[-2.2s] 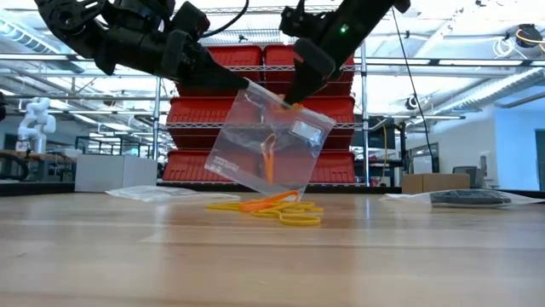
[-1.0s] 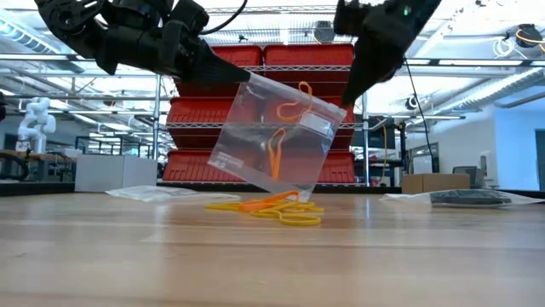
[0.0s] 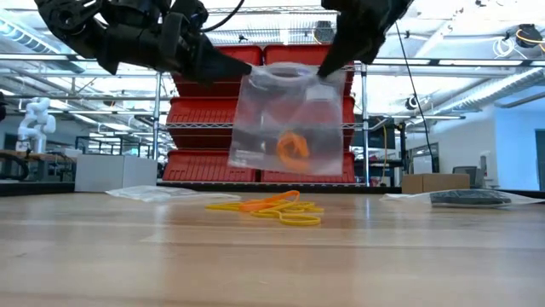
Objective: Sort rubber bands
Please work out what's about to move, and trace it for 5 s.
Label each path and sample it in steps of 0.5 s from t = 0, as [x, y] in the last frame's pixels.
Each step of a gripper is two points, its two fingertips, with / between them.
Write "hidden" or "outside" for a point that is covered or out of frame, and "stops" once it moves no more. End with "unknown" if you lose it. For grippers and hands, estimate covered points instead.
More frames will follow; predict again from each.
clear zip bag with white label: [288, 119] [280, 129] [272, 138] [271, 140] [271, 141] [271, 141] [272, 141] [273, 140] stops
orange rubber band: [294, 155] [281, 165] [267, 175] [265, 177] [265, 177] [265, 177] [265, 177] [266, 176] [267, 174] stops
orange rubber band: [292, 145] [281, 157] [270, 169] [268, 172] [268, 172] [268, 172] [268, 171] [269, 170] [271, 168] stops
orange rubber band: [268, 201] [267, 202] [266, 202] [276, 150] [288, 85] [295, 72] [296, 83] [295, 83] [294, 82] [295, 78] [296, 76]
robot's left gripper: [248, 71]/[248, 71] [246, 82]/[246, 82] [245, 85]/[245, 85] [245, 87]/[245, 87] [245, 87]/[245, 87] [245, 87]/[245, 87] [245, 85]/[245, 85] [245, 85]/[245, 85] [246, 82]/[246, 82] stops
robot's right gripper: [319, 75]/[320, 77] [316, 88]/[318, 101] [291, 187]/[298, 191] [290, 176]/[290, 176] [305, 60]/[305, 60] [306, 59]/[306, 59] [302, 74]/[302, 74] [300, 73]/[300, 73] [299, 72]/[299, 72] [301, 65]/[301, 65] [302, 63]/[302, 63]

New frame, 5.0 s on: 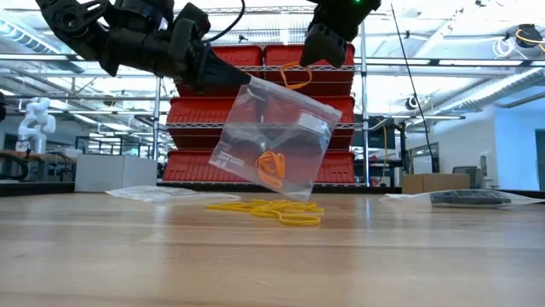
orange rubber band: [269, 171] [270, 170] [269, 171] [269, 170] [268, 169] [264, 168] [259, 167] [261, 169] [266, 173] stops
orange rubber band: [272, 165] [273, 164] [272, 165] [272, 165] [271, 164] [266, 164] [261, 163] [265, 165] [269, 168] stops
orange rubber band: [296, 76] [295, 74] [293, 75] [295, 78] [294, 83] [290, 90] [285, 97] [278, 112] [287, 115] [287, 123] [286, 143]
robot's right gripper: [302, 63]/[302, 63] [301, 61]/[301, 61] [300, 64]/[300, 64] [301, 65]/[301, 65] [301, 70]/[301, 70] [295, 91]/[295, 91] [287, 104]/[287, 104] [285, 97]/[287, 95] [284, 57]/[286, 57] [326, 92]/[326, 90] [353, 105]/[354, 106]

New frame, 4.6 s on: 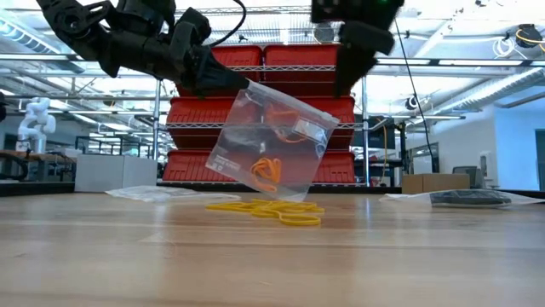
clear zip bag with white label: [272, 140] [275, 136] [275, 137] [274, 132] [276, 120] [304, 117] [323, 129] [304, 166] [268, 192] [266, 193] [263, 195]
orange rubber band: [265, 176] [268, 171] [267, 173] [270, 166] [274, 156] [307, 151] [333, 158] [315, 185] [275, 199] [278, 199] [280, 199]
orange rubber band: [268, 170] [272, 165] [272, 167] [273, 160] [270, 152] [305, 146] [331, 155] [312, 183] [273, 199] [276, 198] [278, 198]
orange rubber band: [287, 125] [285, 148] [286, 150] [287, 149] [291, 151] [319, 145] [340, 152] [320, 180] [282, 199] stops
clear zip bag: [172, 194] [172, 194] [172, 194] [172, 194] [172, 194] [172, 194] [172, 194] [172, 194] [169, 194] [163, 194] [156, 194]
robot's left gripper: [246, 84]/[246, 84] [246, 79]/[246, 79] [246, 80]/[246, 80] [247, 75]/[247, 75] [248, 75]/[248, 74] [243, 93]/[245, 90] [233, 98]/[237, 97] [211, 97]/[216, 98] [206, 98]/[211, 99] [205, 104]/[207, 105] [205, 104]/[206, 105]
robot's right gripper: [336, 97]/[336, 96] [351, 113]/[352, 114] [339, 112]/[343, 115] [322, 104]/[322, 105] [304, 79]/[304, 79] [332, 73]/[332, 73] [350, 72]/[350, 72] [306, 137]/[307, 137] [276, 129]/[284, 124] [318, 187]/[318, 187] [335, 207]/[335, 207]

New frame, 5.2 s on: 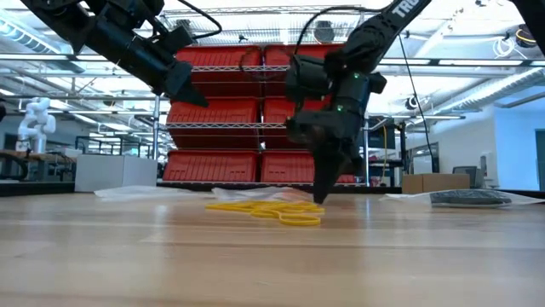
clear zip bag with white label: [262, 195] [244, 196] [244, 196] [244, 196] [246, 196] [248, 196] [251, 196] [259, 196] [268, 196] [274, 196] [276, 196]
orange rubber band: [287, 198] [278, 199] [278, 199] [278, 199] [277, 199] [276, 199] [275, 199] [272, 199] stops
clear zip bag: [153, 194] [125, 194] stops
robot's right gripper: [320, 207]/[320, 207] [287, 155]/[287, 155] [284, 183]/[284, 183] [276, 176]/[276, 176] [276, 189]/[276, 189] [287, 189]/[287, 189] [281, 205]/[281, 205] [325, 209]/[325, 209] [333, 221]/[333, 221] [321, 194]/[325, 194] [295, 172]/[310, 175]

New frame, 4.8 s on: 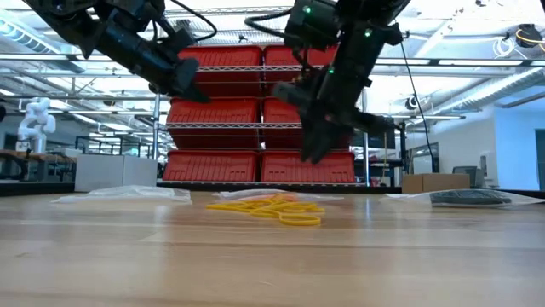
clear zip bag with white label: [276, 196] [276, 196] [269, 196] [255, 196] [260, 196] [260, 196] [260, 197] [258, 192] [274, 134] [278, 97] [276, 89]
orange rubber band: [278, 200] [278, 200] [273, 200] [265, 200] [267, 200] [267, 200] [266, 200] [257, 198] [272, 157] [276, 123] [271, 113]
orange rubber band: [281, 199] [281, 199] [277, 199] [269, 199] [271, 199] [271, 199] [270, 199] [261, 196] [275, 154] [279, 119] [274, 109]
orange rubber band: [269, 199] [269, 199] [262, 199] [254, 199] [255, 199] [255, 199] [254, 199] [245, 197] [261, 155] [264, 121] [258, 111]
robot's left gripper: [207, 101]/[208, 101] [208, 109]/[212, 108] [209, 122]/[213, 121] [210, 121]/[213, 120] [219, 106]/[220, 106] [223, 104]/[223, 104] [222, 106]/[223, 106] [224, 102]/[224, 102] [222, 79]/[222, 79] [224, 66]/[222, 57] [227, 69]/[226, 58]
robot's right gripper: [303, 161]/[312, 164] [291, 192]/[311, 195] [274, 194]/[287, 199] [276, 197]/[276, 197] [292, 140]/[292, 140] [271, 145]/[274, 146] [262, 192]/[266, 191] [267, 187]/[267, 187] [288, 104]/[288, 104] [295, 56]/[295, 56] [293, 51]/[293, 51]

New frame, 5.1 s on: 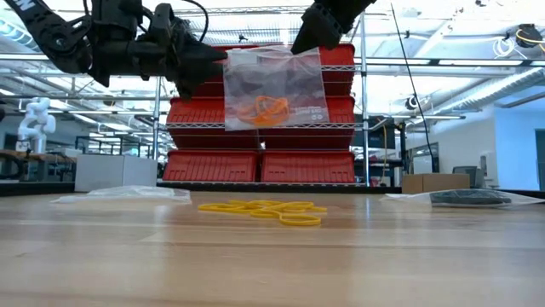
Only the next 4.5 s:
clear zip bag with white label: [275, 88] [275, 88] [270, 82] [258, 102] [260, 107] [262, 110] [263, 111] [261, 114] stops
orange rubber band: [270, 113] [272, 113] [264, 107] [246, 133] [249, 139] [251, 144] [250, 144] [246, 147] stops
orange rubber band: [273, 108] [275, 109] [267, 104] [250, 130] [252, 136] [254, 140] [254, 140] [251, 143] [249, 145] [248, 146]
orange rubber band: [257, 110] [259, 111] [251, 104] [233, 125] [236, 132] [238, 137] [237, 137] [234, 139] stops
robot's left gripper: [227, 67]/[226, 55] [229, 58]/[227, 51] [229, 52]/[229, 51] [229, 61]/[229, 61] [228, 64]/[228, 64] stops
robot's right gripper: [293, 51]/[293, 51] [293, 50]/[293, 50] [286, 44]/[286, 44] [286, 38]/[291, 36] [269, 45]/[275, 51] [252, 44]/[257, 51] [226, 59]/[231, 65] [232, 63]/[233, 64] [263, 68]/[263, 69] [294, 85]/[295, 86]

